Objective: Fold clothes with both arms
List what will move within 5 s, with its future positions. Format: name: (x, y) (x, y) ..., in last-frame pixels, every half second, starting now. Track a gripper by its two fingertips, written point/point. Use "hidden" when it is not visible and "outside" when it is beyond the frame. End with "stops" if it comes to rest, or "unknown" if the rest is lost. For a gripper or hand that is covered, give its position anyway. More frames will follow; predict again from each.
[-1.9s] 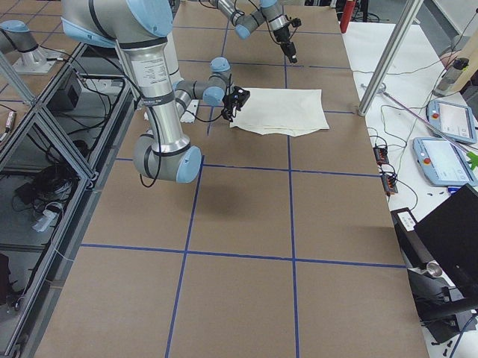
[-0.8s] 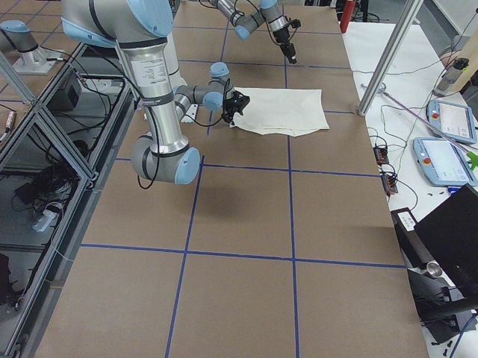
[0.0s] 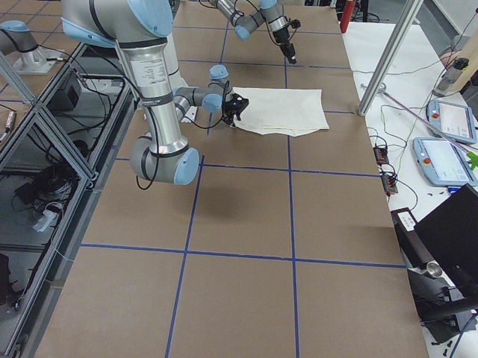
cream cloth garment: (279, 111) (279, 111) (279, 111) (280, 111) (280, 110) (280, 110) (279, 110) (278, 109) (276, 108) (274, 106) (271, 105)
robot's left gripper: (291, 64)/(294, 65) (291, 64)/(294, 65) (291, 64)/(294, 65) (290, 64)/(293, 65) (276, 70)/(280, 70) (245, 82)/(251, 82) (234, 87)/(239, 89) (231, 89)/(236, 91) (233, 87)/(233, 87) (225, 77)/(225, 78) (220, 71)/(220, 71)
robot's right gripper: (239, 121)/(234, 127) (238, 122)/(234, 127) (237, 121)/(234, 125) (236, 122)/(236, 122) (236, 118)/(236, 119) (235, 116)/(235, 117) (235, 116)/(235, 116) (235, 116)/(235, 116) (235, 116)/(235, 116) (230, 111)/(229, 111) (224, 100)/(224, 101)

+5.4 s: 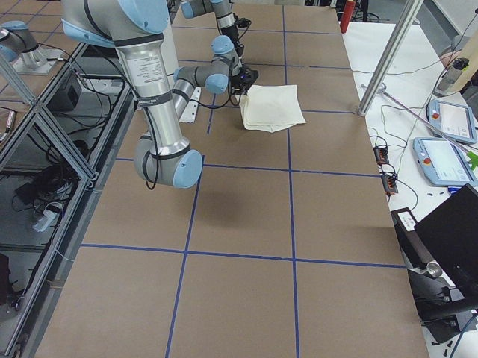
cream cloth garment: (270, 104) (273, 104) (276, 104) (279, 104) stops
robot's left gripper: (241, 65)/(242, 65) (266, 66)/(266, 66) (286, 75)/(287, 75) (298, 78)/(298, 78) (295, 71)/(297, 71) (289, 75)/(289, 75) (281, 82)/(281, 82) (275, 84)/(275, 84) (270, 84)/(270, 84) (264, 83)/(264, 83) (270, 75)/(270, 75)
robot's right gripper: (248, 94)/(248, 94) (276, 98)/(276, 99) (286, 109)/(286, 109) (291, 115)/(291, 116) stops

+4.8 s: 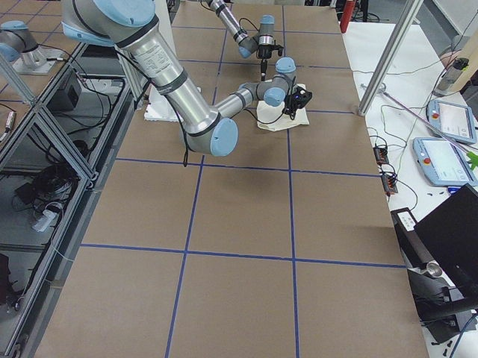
robot's left gripper: (264, 80)/(264, 80) (277, 71)/(277, 71) (274, 84)/(274, 84) (271, 89)/(271, 89) (269, 88)/(269, 88) (267, 86)/(267, 86) (265, 77)/(265, 77) (264, 71)/(264, 71) (264, 70)/(264, 70) (265, 70)/(265, 70) (268, 68)/(268, 68)
robot's right gripper: (294, 116)/(294, 116) (294, 115)/(294, 115) (294, 114)/(294, 115) (294, 115)/(294, 115) (294, 115)/(294, 115) (297, 112)/(293, 118) (299, 103)/(290, 116) (287, 106)/(281, 116) (286, 117)/(286, 117) (300, 124)/(300, 124) (315, 128)/(315, 128)

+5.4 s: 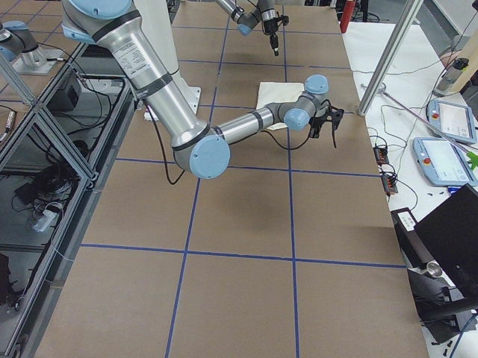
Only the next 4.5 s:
robot's left gripper: (276, 58)/(276, 58) (282, 32)/(282, 32) (287, 1)/(287, 1) outside outside outside outside outside stops
robot's right gripper: (316, 137)/(316, 137) (310, 171)/(310, 171) (288, 204)/(288, 205) (269, 197)/(269, 212) (260, 197)/(261, 221) (253, 202)/(254, 227) stops

